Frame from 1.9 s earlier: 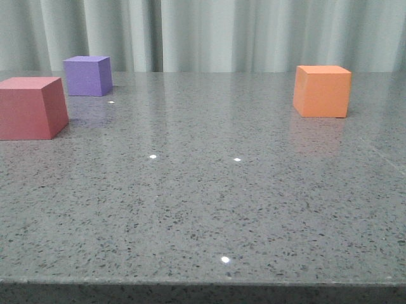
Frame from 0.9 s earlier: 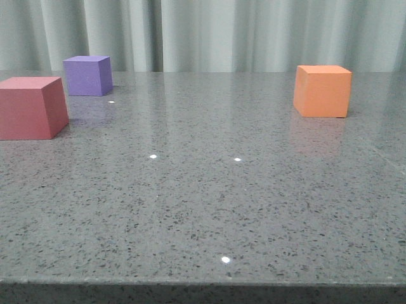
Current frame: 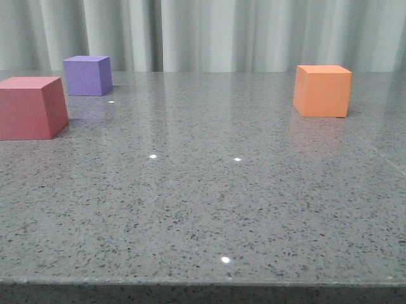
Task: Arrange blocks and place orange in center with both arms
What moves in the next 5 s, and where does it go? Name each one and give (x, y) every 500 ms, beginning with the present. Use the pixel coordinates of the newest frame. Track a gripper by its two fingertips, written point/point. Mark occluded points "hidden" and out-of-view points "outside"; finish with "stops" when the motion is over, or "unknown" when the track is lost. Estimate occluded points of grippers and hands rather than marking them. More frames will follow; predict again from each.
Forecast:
orange block: (322, 91) (322, 91) (322, 91) (322, 91) (322, 91) (322, 91) (279, 68) (210, 51) (184, 69) (184, 78) (185, 88)
robot's right gripper: outside outside outside (310, 43)/(355, 46) (303, 55)/(346, 57) (301, 82)/(339, 83) (282, 61)/(315, 65) (189, 38)/(221, 44) (167, 64)/(199, 68) (170, 67)/(202, 71) (171, 81)/(203, 83)

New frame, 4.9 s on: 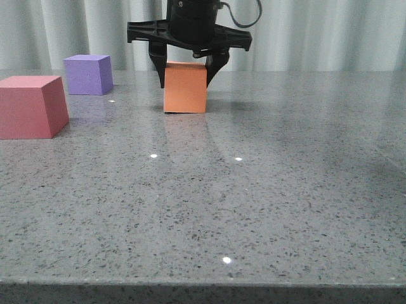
robot's right gripper: (171, 80)/(203, 82) (161, 81)/(203, 84) (162, 49)/(206, 54) outside outside outside outside outside outside stops

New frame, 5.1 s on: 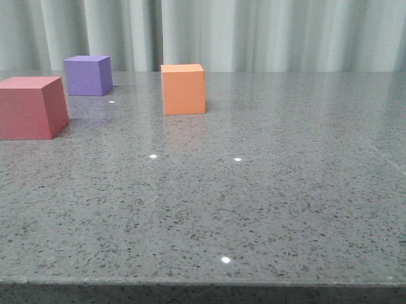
orange block: (183, 89) (183, 89) (183, 89) (183, 89) (183, 89) (183, 89) (183, 89) (184, 89) (178, 80) (143, 35) (98, 2)
robot's left gripper: outside outside outside outside outside (162, 30)/(209, 19) (165, 55)/(211, 46) (166, 82)/(211, 76) (171, 80)/(203, 77) (158, 29)/(192, 26) outside

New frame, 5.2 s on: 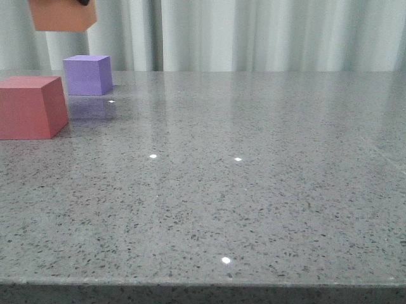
orange block: (62, 7) (48, 19) (62, 63) (64, 72) (65, 81) (67, 86) stops
robot's left gripper: outside (30, 4)/(60, 3) (48, 53)/(76, 53) (55, 78)/(82, 78) (49, 73)/(88, 72) outside outside outside outside outside outside

